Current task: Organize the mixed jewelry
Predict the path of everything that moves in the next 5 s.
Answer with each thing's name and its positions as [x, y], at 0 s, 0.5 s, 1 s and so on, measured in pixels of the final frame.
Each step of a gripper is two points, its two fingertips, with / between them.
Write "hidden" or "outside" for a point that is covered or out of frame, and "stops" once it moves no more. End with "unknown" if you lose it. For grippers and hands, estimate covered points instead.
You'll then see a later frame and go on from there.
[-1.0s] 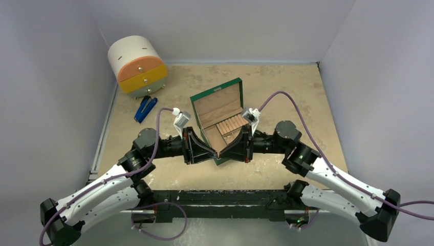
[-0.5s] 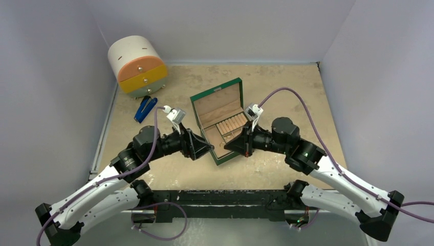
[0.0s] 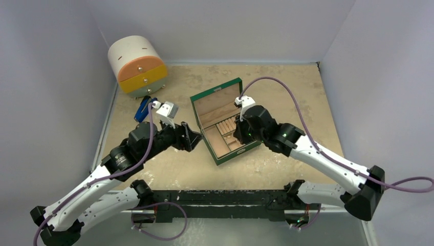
robot's left gripper: [189, 129]/[203, 135] [181, 127]/[196, 131] [179, 127]/[195, 131] [179, 127]/[195, 132] [179, 127]/[195, 132] [179, 127]/[195, 132] [179, 127]/[195, 132] [178, 127]/[195, 131] [171, 116]/[191, 118] [181, 83]/[200, 85] [182, 81]/[198, 82]
robot's right gripper: [235, 133]/[235, 133] [238, 128]/[238, 128] [238, 124]/[238, 124] [237, 122]/[237, 122] [235, 122]/[235, 122] [234, 123]/[234, 123] [233, 123]/[237, 122] [238, 109]/[245, 108] [255, 121]/[265, 120] [263, 129]/[273, 130] [263, 135]/[272, 135]

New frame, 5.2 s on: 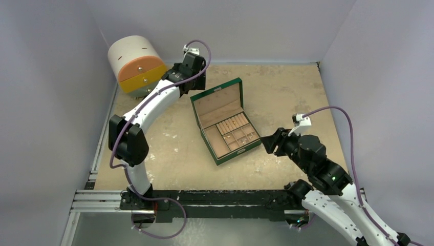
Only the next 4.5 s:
green jewelry box: [226, 122] [226, 122] [228, 125] [231, 131] [232, 135] stops
robot's left gripper: [183, 84]/[199, 84] [187, 92]/[203, 92] [189, 104]/[204, 104] [196, 116]/[212, 119] [201, 122]/[216, 127] [197, 122]/[213, 126] [192, 124]/[208, 129] [190, 128]/[206, 134] stops
robot's right gripper: [261, 137]/[271, 137] [260, 139]/[269, 138] [260, 140]/[269, 139] [260, 141]/[269, 140] [259, 139]/[260, 139] [246, 138]/[246, 138] [241, 141]/[241, 141] [237, 145]/[237, 145] stops

